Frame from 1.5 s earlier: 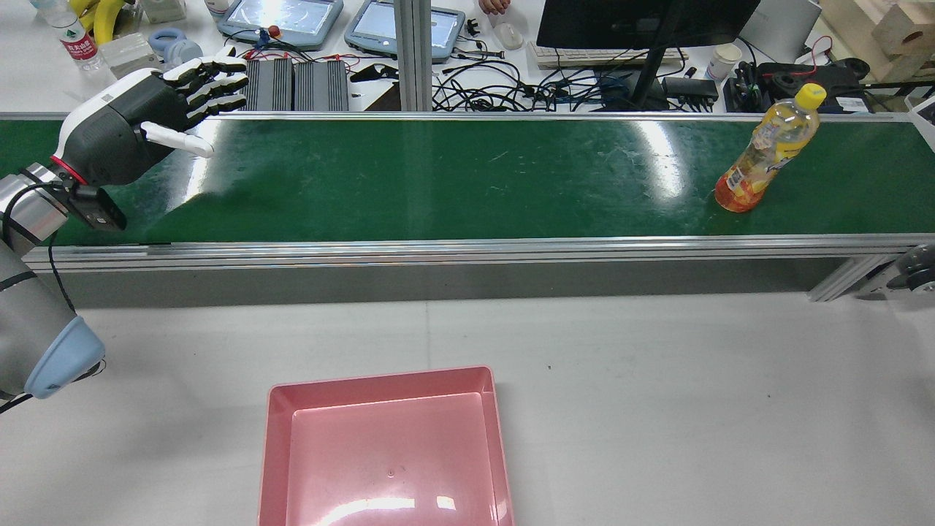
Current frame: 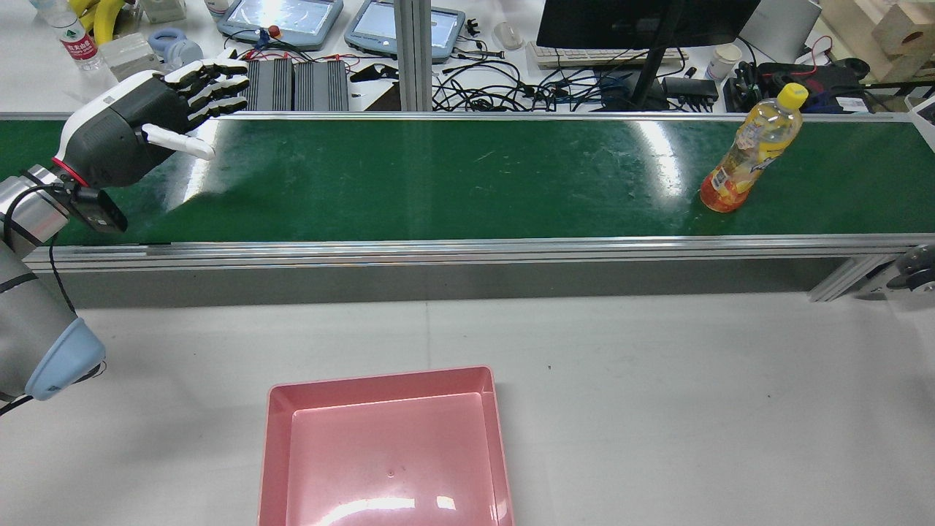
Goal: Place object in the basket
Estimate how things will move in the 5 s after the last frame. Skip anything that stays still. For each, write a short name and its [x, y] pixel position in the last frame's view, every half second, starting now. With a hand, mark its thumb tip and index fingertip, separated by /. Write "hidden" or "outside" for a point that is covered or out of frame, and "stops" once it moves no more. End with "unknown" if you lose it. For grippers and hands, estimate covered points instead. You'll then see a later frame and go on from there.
iced tea bottle with yellow cap: [752, 150] [747, 150] [742, 150] [737, 150] [732, 150] [727, 150] [722, 150] [717, 150] [712, 150] [707, 150] [701, 150]

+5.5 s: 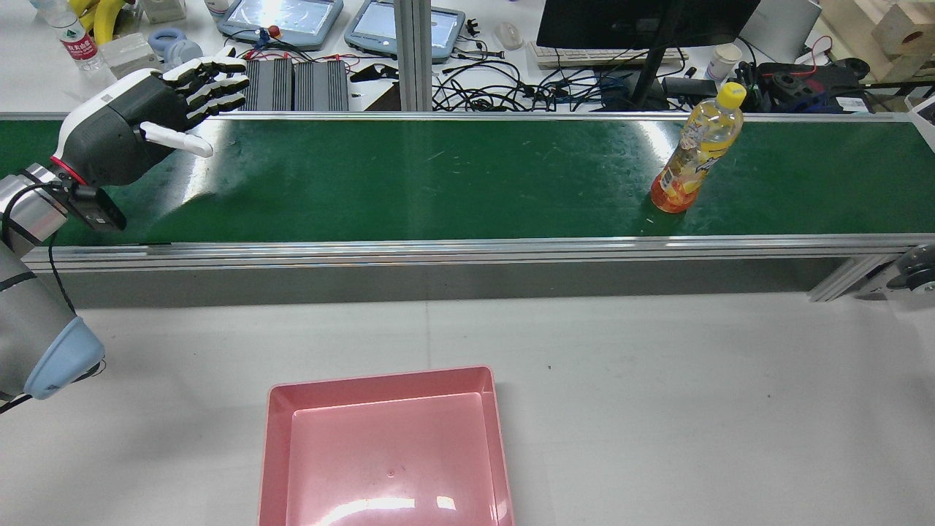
iced tea bottle with yellow cap: [697, 150] [692, 150] [687, 150] [682, 150] [677, 150] [671, 150] [665, 150] [660, 150] [654, 150] [649, 150] [644, 150]

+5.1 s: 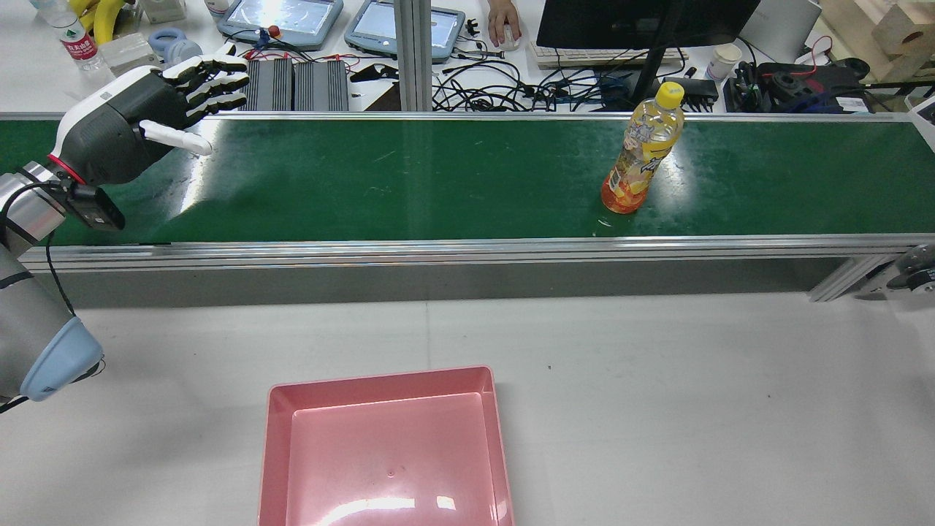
iced tea bottle with yellow cap: [643, 150] [637, 150] [632, 150] [628, 150] [623, 150] [618, 150] [613, 150] [608, 150] [603, 150] [598, 150] [593, 150]

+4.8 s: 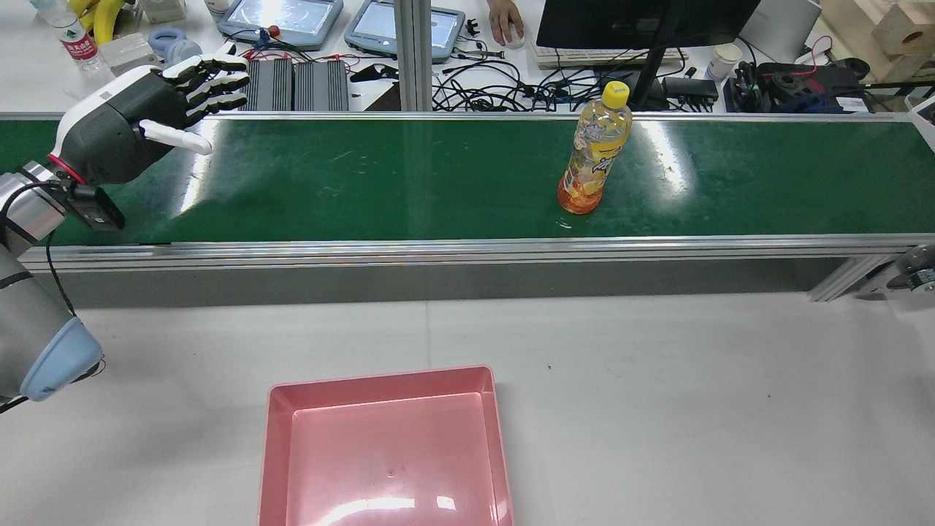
iced tea bottle with yellow cap: [595, 150] [589, 150] [585, 150] [579, 150] [573, 150] [567, 150] [563, 150] [558, 150] [553, 150] [547, 150] [542, 150]

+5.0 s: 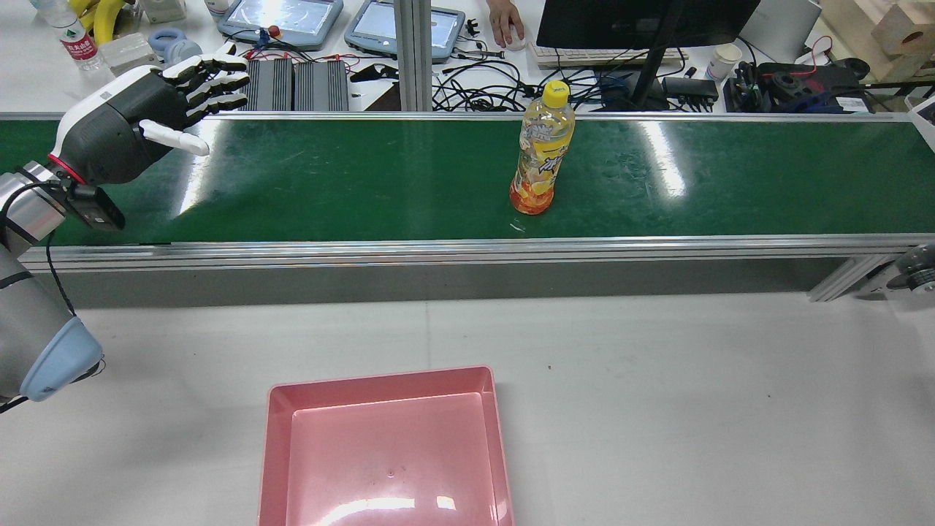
iced tea bottle with yellow cap: [542, 150] [538, 150] [532, 150] [526, 150] [521, 150] [516, 150] [510, 150] [505, 150] [500, 150] [495, 150] [490, 150]

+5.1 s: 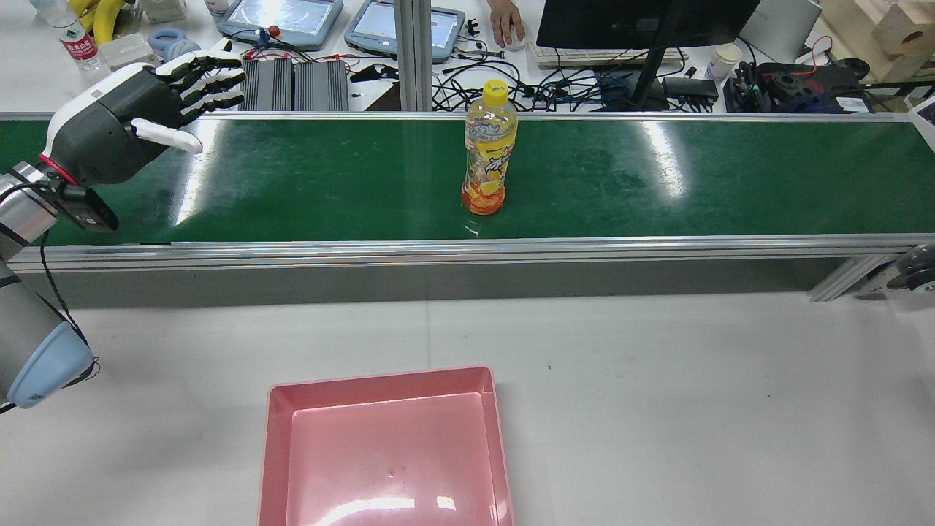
iced tea bottle with yellow cap: [489, 150] [484, 150] [478, 150] [471, 150] [465, 150] [459, 150] [453, 150] [448, 150] [442, 150] [436, 150] [431, 150]
left robot hand: [200, 148]/[240, 63] [201, 148]/[240, 64] [202, 149]/[240, 64] [197, 159]/[237, 71] [189, 165]/[235, 72] [186, 167]/[234, 75] [185, 168]/[234, 79] [191, 169]/[238, 78] stops

